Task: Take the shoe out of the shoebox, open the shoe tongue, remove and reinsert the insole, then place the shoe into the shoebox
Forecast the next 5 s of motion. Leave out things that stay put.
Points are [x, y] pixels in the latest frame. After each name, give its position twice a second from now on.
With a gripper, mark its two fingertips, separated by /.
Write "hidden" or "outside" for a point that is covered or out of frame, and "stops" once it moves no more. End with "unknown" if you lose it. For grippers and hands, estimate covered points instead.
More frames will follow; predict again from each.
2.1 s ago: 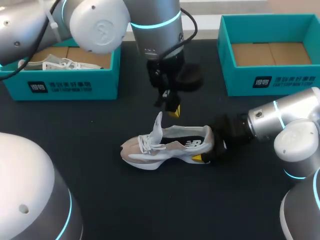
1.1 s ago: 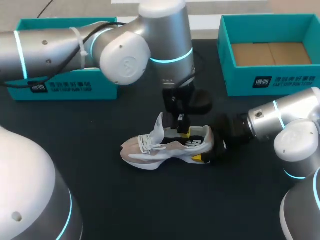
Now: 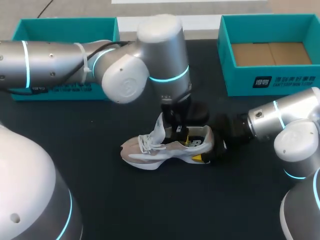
blue and black insole: [168, 146] [168, 146] [168, 146] [168, 146] [168, 145] [168, 143] [169, 140] [171, 134] [175, 132] [179, 131] [180, 131]
robot's left gripper: [184, 145]/[184, 145] [182, 154]/[182, 154] [182, 150]/[180, 157] [182, 145]/[180, 158] [178, 153]/[178, 155] [177, 141]/[177, 142] [175, 136]/[175, 136] [169, 125]/[169, 125] [177, 122]/[177, 123] [182, 122]/[181, 126] [185, 116]/[183, 136]

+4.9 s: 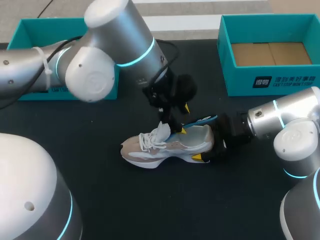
blue and black insole: [180, 131] [180, 131] [180, 131] [180, 131] [180, 132] [184, 128] [190, 120] [196, 113] [210, 86] [212, 65] [207, 61]
robot's left gripper: [185, 116]/[183, 134] [183, 113]/[181, 134] [183, 110]/[187, 135] [187, 112]/[193, 136] [193, 121]/[196, 134] [196, 127]/[196, 129] [198, 120]/[198, 122] [214, 101]/[215, 103] [226, 78]/[226, 80] [225, 56]/[225, 57] [220, 54]/[219, 55]

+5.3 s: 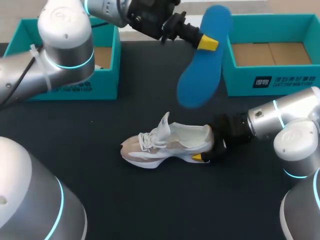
blue and black insole: [205, 59] [196, 64] [198, 76] [198, 74] [198, 71] [198, 69] stops
robot's left gripper: [217, 47]/[217, 48] [207, 42]/[207, 42] [209, 52]/[209, 51] [214, 28]/[214, 27] [214, 41]/[214, 40] [211, 42]/[212, 41] stops
robot's right gripper: [192, 159]/[190, 140] [192, 159]/[190, 140] [192, 159]/[190, 140] [192, 159]/[190, 140] [192, 159]/[190, 140] [192, 159]/[190, 140] [192, 161]/[190, 140] [197, 159]/[196, 138] [201, 152]/[202, 131] [203, 151]/[206, 130] [203, 150]/[206, 129]

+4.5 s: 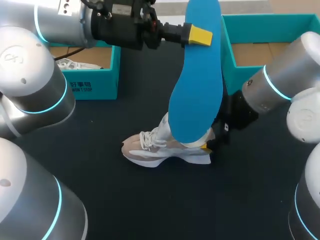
robot's right gripper: [203, 151]/[206, 130] [203, 150]/[206, 129] [202, 148]/[206, 127] [203, 142]/[206, 119] [204, 141]/[205, 119] [204, 141]/[205, 119] [204, 141]/[206, 119] [203, 139]/[204, 116] [192, 135]/[190, 114] [186, 143]/[186, 125] [187, 139]/[187, 136]

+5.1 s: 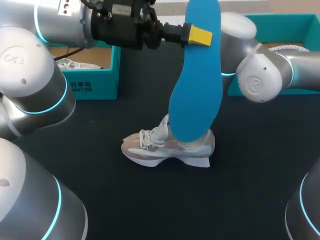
beige and white sneaker: [169, 145] [170, 133] [173, 129] [175, 128] [178, 128] [181, 127] [180, 127] [177, 127] [174, 128] [171, 134] [171, 134]
robot's right gripper: [187, 139]/[187, 138] [188, 130]/[189, 129] [194, 130]/[194, 130] [196, 133]/[196, 133] [191, 141]/[192, 141] [192, 142]/[193, 142] [189, 143]/[190, 143] [188, 141]/[189, 141] [185, 142]/[186, 142] [182, 144]/[187, 144] [176, 137]/[198, 141]

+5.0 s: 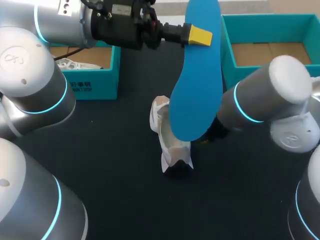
blue and black insole: [198, 68] [198, 68] [198, 68] [198, 68] [198, 68] [198, 68] [198, 68] [198, 68] [191, 67] [180, 59] [177, 49]
robot's left gripper: [211, 42]/[211, 41] [211, 42]/[211, 41] [211, 42]/[211, 41] [211, 42]/[211, 41] [211, 42]/[211, 41] [211, 42]/[211, 41] [211, 42]/[211, 41] [211, 42]/[211, 41] [205, 52]/[205, 52] [189, 55]/[189, 57] [184, 47]/[183, 49]
robot's right gripper: [176, 137]/[198, 141] [181, 134]/[205, 140] [180, 133]/[203, 139] [184, 125]/[205, 135] [192, 123]/[210, 134] [191, 98]/[205, 113] [202, 89]/[207, 107] [204, 85]/[207, 104] stops

